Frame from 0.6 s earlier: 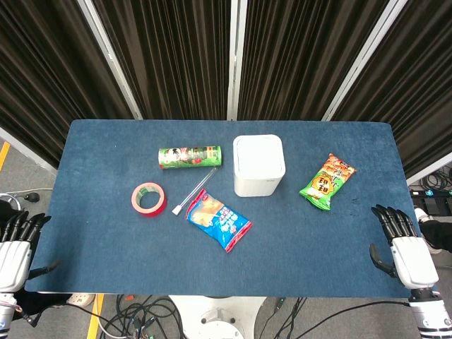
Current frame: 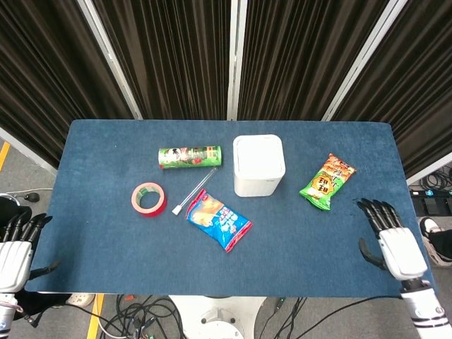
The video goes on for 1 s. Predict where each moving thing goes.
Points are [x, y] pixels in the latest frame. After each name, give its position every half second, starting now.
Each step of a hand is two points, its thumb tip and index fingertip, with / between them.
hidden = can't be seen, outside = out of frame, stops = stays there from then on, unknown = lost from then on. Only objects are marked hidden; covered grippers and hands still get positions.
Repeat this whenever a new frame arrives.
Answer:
right hand: [361, 239]/[357, 203] [303, 200]/[288, 171] [281, 190]/[266, 167]

